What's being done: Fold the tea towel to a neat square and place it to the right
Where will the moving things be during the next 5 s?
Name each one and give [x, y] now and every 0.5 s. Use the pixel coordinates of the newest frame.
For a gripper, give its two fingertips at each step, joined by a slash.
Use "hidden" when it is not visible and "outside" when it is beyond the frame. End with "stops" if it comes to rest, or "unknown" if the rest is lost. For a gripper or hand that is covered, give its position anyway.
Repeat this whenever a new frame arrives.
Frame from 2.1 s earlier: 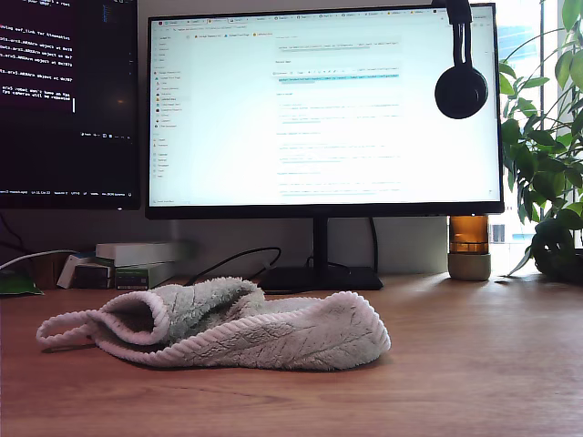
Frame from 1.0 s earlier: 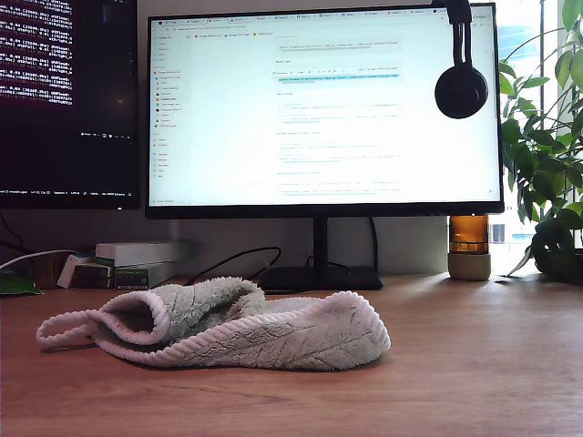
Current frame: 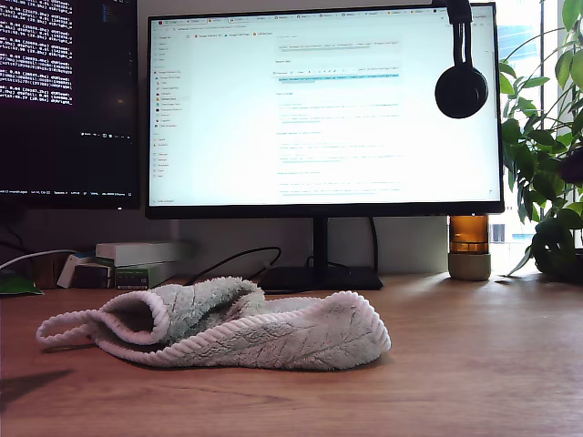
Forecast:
left gripper: [20, 215]/[18, 212] [78, 209]/[77, 205] [78, 210]/[78, 205] [78, 211]/[79, 205] [74, 217]/[75, 209] [51, 239]/[51, 232] [27, 261]/[28, 254] [25, 294]/[27, 287] [45, 311]/[44, 303] [58, 292]/[41, 293] [60, 324]/[50, 320]
right gripper: [562, 173]/[562, 168] [477, 181]/[475, 176] [428, 220]/[425, 214] [378, 259]/[376, 252] [340, 293]/[337, 284] [343, 303]/[343, 295] [346, 314]/[348, 306] [345, 330]/[347, 322] [341, 332]/[343, 323] stops

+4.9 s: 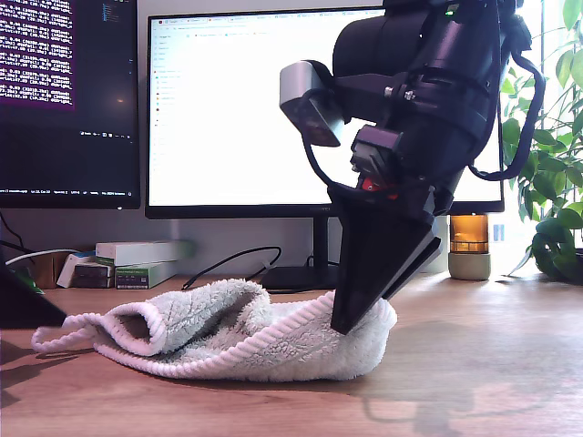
pale fluffy tea towel: [237, 333] [237, 333] [234, 333] [227, 334] [220, 334] [216, 345] [232, 378] stops
left gripper: [62, 322]/[49, 319] [53, 331]/[52, 328] [37, 330]/[36, 327] outside outside outside outside outside [83, 300]/[85, 295] [96, 331]/[98, 326] [105, 360]/[108, 356]
right gripper: [339, 331]/[342, 322] [339, 331]/[342, 322] [343, 334]/[345, 325] [365, 343]/[366, 334] [386, 351]/[387, 342] [424, 364]/[425, 355] [461, 375]/[460, 366] [486, 379]/[484, 372] [396, 301]/[394, 296] [351, 288]/[350, 283] [346, 315]/[345, 311]

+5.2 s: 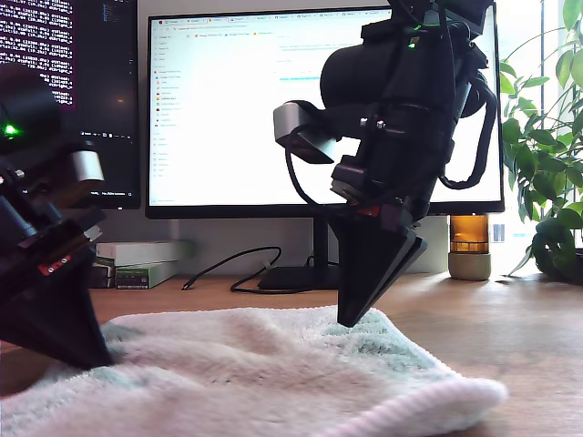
pale fluffy tea towel: [231, 380] [209, 376] [204, 375] [202, 375] [202, 375] [202, 375] [202, 375] [202, 375] [202, 374] [203, 365] [213, 340]
left gripper: [105, 366]/[108, 362] [73, 355]/[77, 351] [90, 285]/[93, 281] [90, 209]/[92, 204] [75, 172]/[77, 168] [84, 198]/[87, 193] [134, 281]/[138, 274] [150, 327]/[155, 319] [134, 348]/[136, 331] [96, 384]/[99, 345] [48, 419]/[60, 362]
right gripper: [346, 326]/[345, 322] [347, 326]/[346, 322] [344, 324]/[344, 320] [331, 244]/[329, 240] [326, 206]/[323, 201] [365, 283]/[361, 276] [351, 354]/[344, 332] [324, 400]/[318, 373] [308, 409]/[307, 390] [305, 359]/[304, 350] [302, 289]/[301, 282]

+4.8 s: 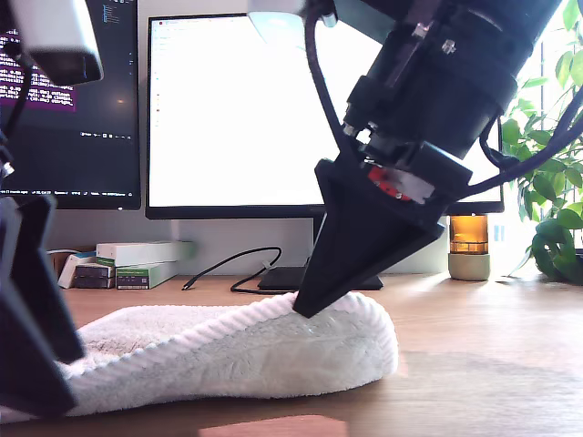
pale fluffy tea towel: [208, 353] [216, 332] [216, 329] [212, 325] [205, 302] [218, 290] [238, 288] [248, 301] [231, 318] [221, 332] [216, 346]
left gripper: [60, 410]/[75, 357] [30, 429]/[38, 371] [11, 435]/[18, 380] outside outside outside outside outside outside [22, 259]/[26, 251] [54, 297]/[59, 291]
right gripper: [302, 314]/[302, 307] [305, 272]/[303, 265] [309, 265]/[307, 258] [318, 267]/[317, 259] [366, 276]/[364, 268] [423, 244]/[418, 235] [480, 221]/[472, 211] [479, 217]/[471, 208] [406, 231]/[402, 223] [370, 251]/[368, 245] [356, 267]/[353, 261]

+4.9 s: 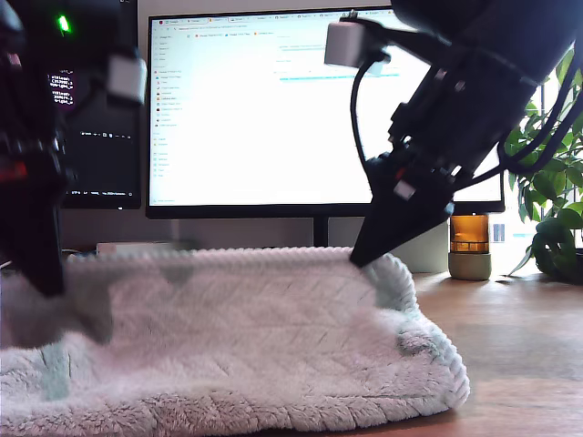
pale fluffy tea towel: [216, 343] [218, 356] [220, 369] [221, 380] stops
left gripper: [52, 294]/[57, 288] [63, 309]/[67, 303] [73, 323]/[78, 319] [86, 331]/[89, 328] [107, 293]/[110, 290] [138, 212]/[141, 208] [118, 233]/[121, 229] [99, 253]/[102, 249] [79, 274]/[82, 269] [85, 327]/[89, 321] [73, 382]/[77, 377]
right gripper: [357, 264]/[354, 259] [351, 278]/[348, 273] [344, 293]/[342, 287] [336, 300]/[334, 293] [318, 273]/[316, 269] [343, 224]/[340, 218] [345, 226]/[342, 220] [347, 228]/[345, 222] [350, 230]/[347, 224] [326, 270]/[324, 264] [319, 312]/[317, 307]

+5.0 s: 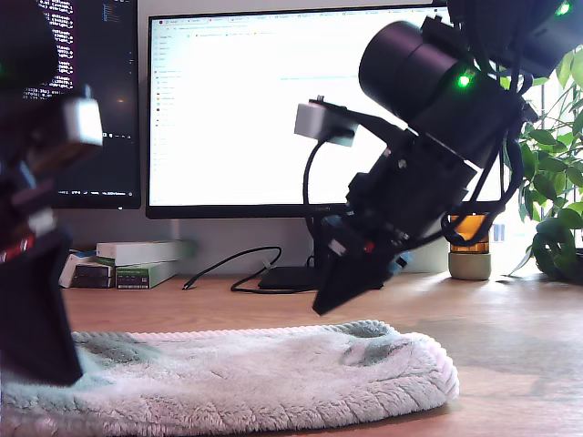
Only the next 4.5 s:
pale fluffy tea towel: [221, 380] [221, 380] [220, 378] [213, 369] [212, 367] [220, 365] [234, 364] [256, 364] [253, 367] [245, 370]
left gripper: [73, 382]/[77, 377] [76, 387]/[80, 381] [75, 385]/[79, 380] [81, 366]/[86, 362] [89, 353]/[94, 350] [114, 344]/[118, 341] [135, 337]/[139, 333] [170, 327]/[175, 323] [198, 321]/[202, 318] [227, 318]/[231, 315]
right gripper: [319, 312]/[317, 307] [351, 341]/[349, 337] [351, 341]/[349, 337] [354, 343]/[352, 338] [357, 343]/[355, 339] [362, 344]/[360, 340] [366, 351]/[363, 346] [378, 363]/[373, 358] [356, 381]/[352, 375] [331, 398]/[328, 391]

